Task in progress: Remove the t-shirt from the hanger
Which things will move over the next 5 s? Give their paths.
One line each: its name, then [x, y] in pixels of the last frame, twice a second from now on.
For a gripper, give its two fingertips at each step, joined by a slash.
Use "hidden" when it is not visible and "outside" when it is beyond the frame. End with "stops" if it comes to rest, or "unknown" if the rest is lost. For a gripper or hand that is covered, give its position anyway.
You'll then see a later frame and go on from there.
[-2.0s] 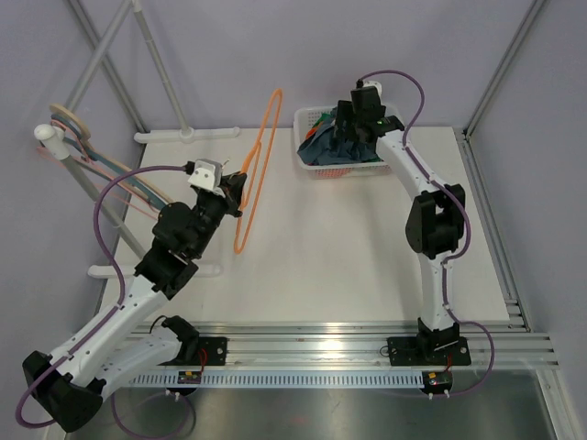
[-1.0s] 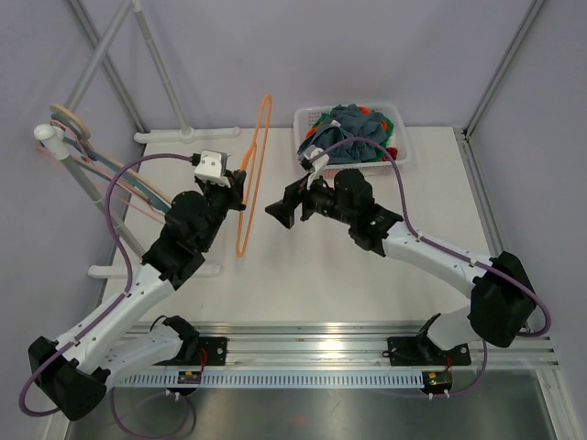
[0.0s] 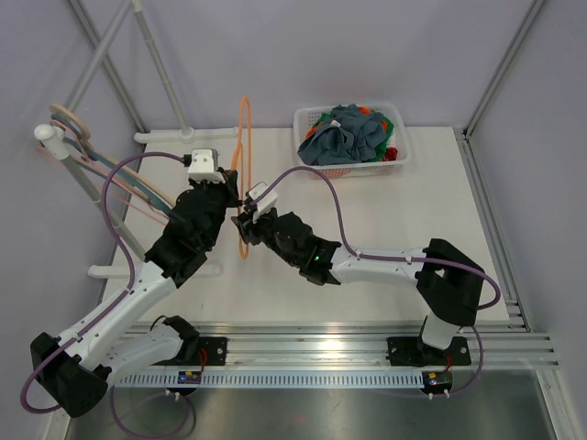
orange hanger: [242, 176] [239, 168] [231, 179] [235, 202] [257, 201] [267, 222] [271, 221] [271, 220] [270, 219] [265, 215] [255, 208]
robot's left gripper: [235, 171]/[235, 171] [232, 170]/[233, 170] [228, 171]/[244, 170] [227, 170]/[251, 171] [220, 165]/[255, 169] [243, 166]/[274, 176] [253, 174]/[281, 185] [258, 173]/[282, 182] [265, 175]/[278, 180] [269, 175]/[269, 175] [257, 171]/[257, 171]
robot's right gripper: [233, 217]/[245, 207] [241, 207]/[244, 205] [245, 204]/[248, 203] [248, 206]/[249, 205] [279, 206]/[280, 206] [291, 224]/[292, 224] [293, 221]/[294, 220] [293, 220]/[293, 219] [292, 220]/[293, 220] [290, 221]/[292, 219] [280, 232]/[296, 217]

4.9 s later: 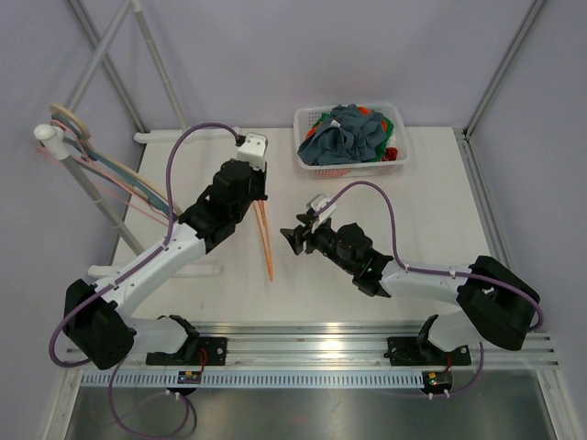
orange hanger: [259, 209] [250, 206] [248, 206] [247, 206] [247, 206] [248, 204] [247, 185] [228, 164] [179, 145] [142, 138] [137, 137]
robot's left gripper: [262, 172]/[262, 172] [252, 167]/[252, 167] [250, 167]/[250, 167] [249, 166]/[249, 166] [246, 166]/[246, 166] [233, 163]/[259, 167] [225, 160]/[261, 169] [158, 139]/[203, 156] [115, 136]/[166, 159] [84, 139]/[140, 164] [72, 143]/[131, 168]
robot's right gripper: [281, 229]/[297, 215] [271, 242]/[289, 225] [244, 258]/[266, 241] [238, 256]/[253, 248] [254, 253]/[254, 253] [272, 243]/[272, 243] [291, 222]/[291, 222] [277, 197]/[277, 197] [245, 175]/[245, 175] [216, 160]/[216, 160] [200, 151]/[200, 151]

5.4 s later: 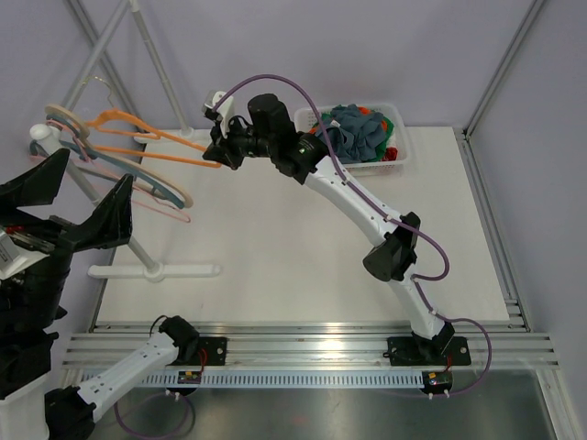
orange hanger: [136, 137] [137, 143] [142, 137] [123, 115] [121, 120] [122, 129] [126, 137] [126, 137] [126, 137] stops
robot's left gripper: [71, 148]/[129, 172] [64, 149]/[124, 165] [25, 141]/[88, 136] [33, 144]/[97, 135] [68, 128]/[126, 122] [58, 128]/[112, 120] [40, 132]/[99, 122] [4, 123]/[63, 106] [39, 113]/[86, 104] [65, 113]/[107, 109] [45, 111]/[97, 105]
robot's right gripper: [205, 156]/[205, 156] [209, 163]/[209, 163] [213, 158]/[213, 158] [203, 140]/[203, 140] [202, 147]/[202, 147] [197, 151]/[197, 151] [195, 156]/[195, 156] [195, 156]/[195, 156] [195, 157]/[195, 157] [196, 157]/[196, 157] [198, 161]/[198, 161]

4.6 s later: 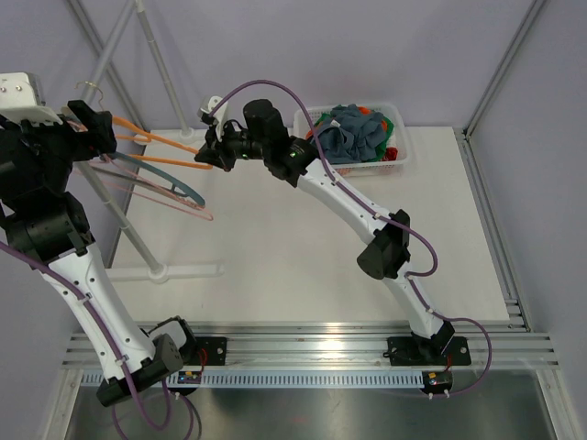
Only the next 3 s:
robot's left gripper: [64, 115]/[108, 111] [34, 109]/[89, 101] [12, 110]/[76, 101] [20, 119]/[86, 112] [103, 168]/[152, 170] [161, 205]/[200, 220] [184, 225]/[221, 251]
robot's right gripper: [196, 158]/[196, 158] [198, 160]/[198, 160] [199, 168]/[202, 159] [208, 179]/[220, 147] [260, 176]/[284, 145] [326, 208]/[357, 190] [337, 211]/[369, 197]

